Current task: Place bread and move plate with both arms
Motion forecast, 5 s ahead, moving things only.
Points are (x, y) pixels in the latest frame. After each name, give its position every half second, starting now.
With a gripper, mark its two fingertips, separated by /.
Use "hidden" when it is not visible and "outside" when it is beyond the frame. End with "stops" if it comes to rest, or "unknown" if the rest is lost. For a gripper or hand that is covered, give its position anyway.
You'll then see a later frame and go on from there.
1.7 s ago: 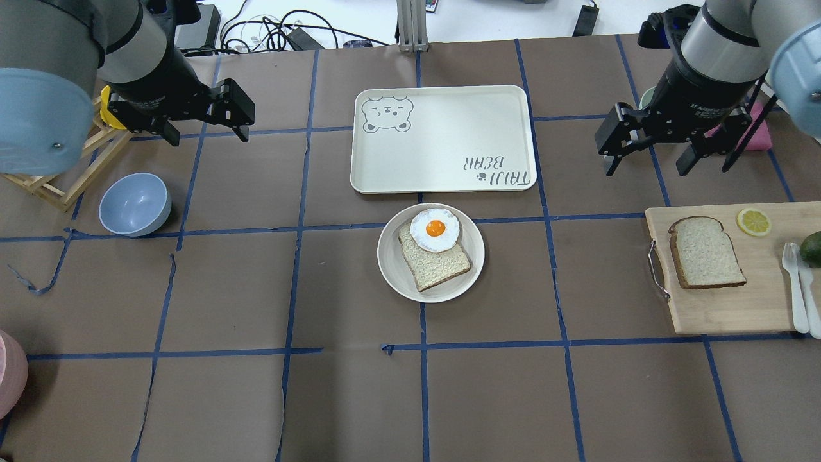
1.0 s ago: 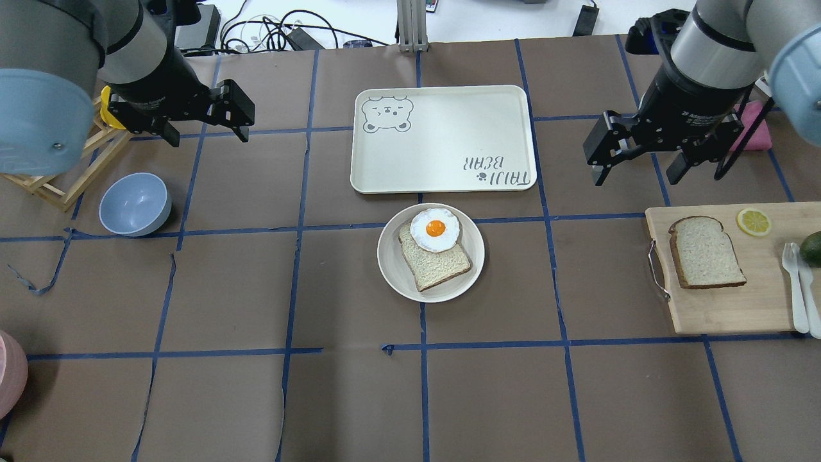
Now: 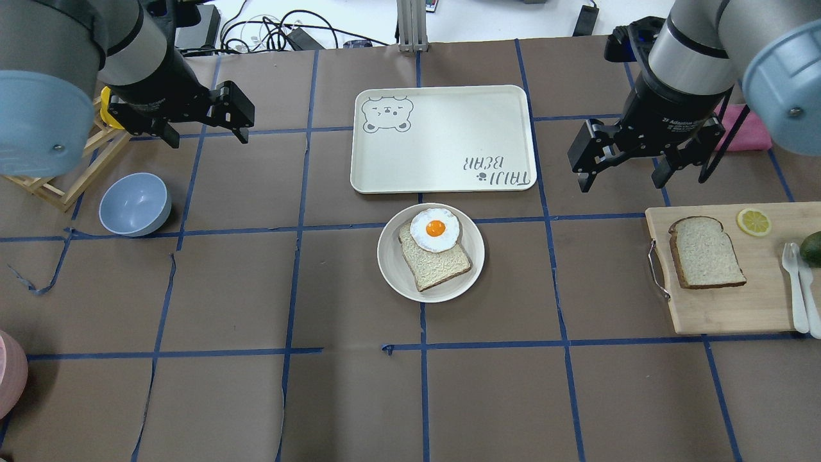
robot's right gripper: (585, 187)/(653, 184) (583, 187)/(650, 184) (583, 187)/(650, 184) (612, 175)/(680, 178) (654, 181)/(716, 196) (644, 201)/(697, 218) (657, 214)/(696, 225) (658, 220)/(693, 231) (670, 227)/(702, 237) (669, 230)/(698, 240) (679, 237)/(686, 240)

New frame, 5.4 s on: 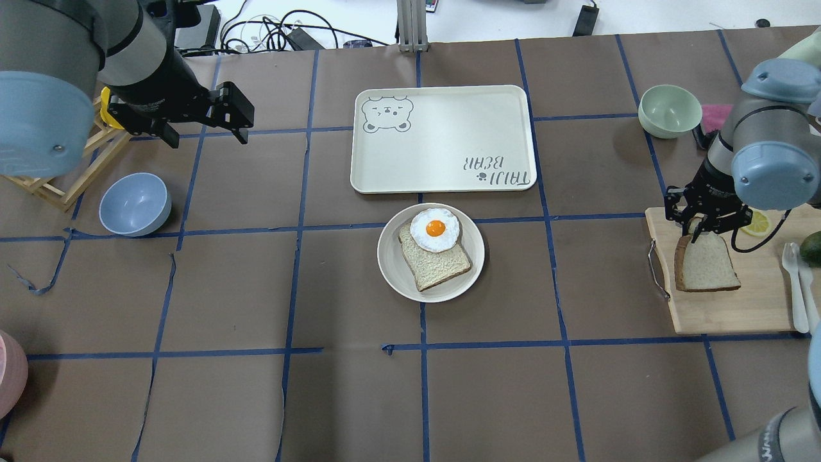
bread slice with dark crust: (706, 259) (703, 235) (656, 204) (567, 193) (494, 212) (457, 226) (456, 241) (447, 231) (440, 226) stops
robot's right gripper: (684, 236)/(692, 238) (706, 208)/(713, 210) (669, 178)/(676, 180) (563, 168)/(570, 170) (490, 188)/(497, 190) (453, 204)/(459, 205) (452, 219)/(458, 220) (442, 208)/(448, 210) (424, 196)/(453, 204) (412, 186)/(459, 199) (452, 153)/(505, 165)

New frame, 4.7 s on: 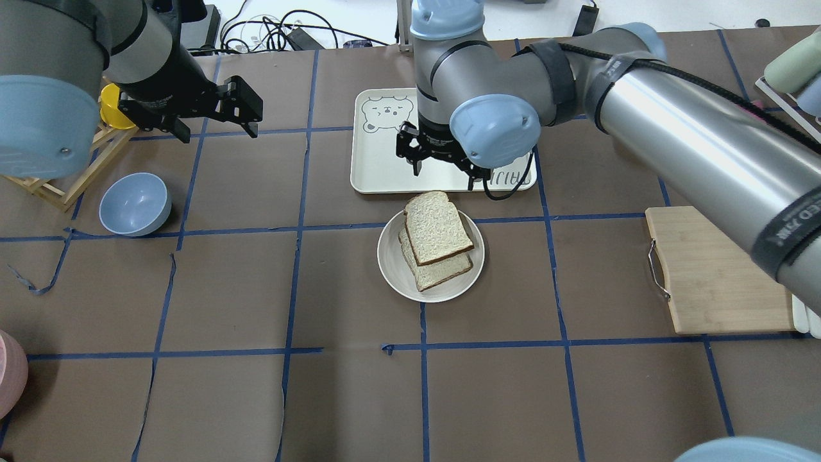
bread slice with dark crust: (437, 228) (437, 230) (436, 231) (436, 231) (436, 231) (436, 231) (436, 231) (437, 232) (439, 232) (442, 210) (444, 175)
round white plate: (431, 253) (431, 253) (431, 253) (431, 253) (431, 253) (431, 253) (431, 253) (431, 253) (432, 253) (433, 231) (435, 195)
pale bread slice: (434, 254) (434, 254) (434, 254) (434, 254) (434, 254) (434, 254) (434, 254) (434, 254) (436, 254) (437, 232) (439, 196)
robot's left gripper: (190, 140)/(252, 133) (194, 150)/(255, 145) (242, 181)/(298, 176) (294, 216)/(344, 208) (335, 239)/(379, 226) (350, 259)/(392, 246) (358, 267)/(394, 255) (374, 272)/(395, 264) (386, 267)/(387, 266) (386, 245)/(388, 244) (385, 216)/(386, 215)
robot's right gripper: (422, 173)/(470, 187) (480, 142)/(537, 149) (527, 125)/(587, 126) (534, 120)/(596, 120) (556, 130)/(622, 132) (567, 145)/(635, 147) stops

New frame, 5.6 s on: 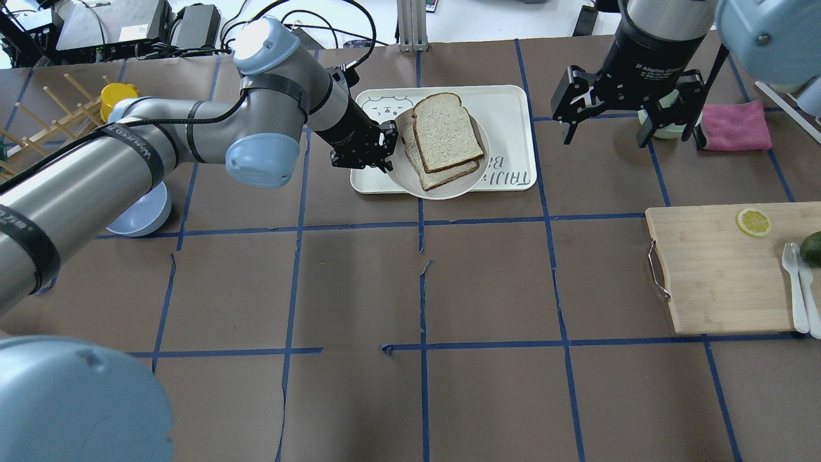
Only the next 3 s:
bread slice with dark crust: (446, 132) (452, 108) (455, 114) stops
round white plate: (436, 153) (440, 123) (445, 127) stops
pale bread slice: (440, 154) (443, 124) (448, 127) stops
robot's left gripper: (387, 167)/(389, 166) (395, 136)/(397, 135) (401, 142)/(403, 141) (398, 143)/(409, 137) (366, 126)/(400, 111) (294, 116)/(342, 112) (230, 140)/(291, 140)

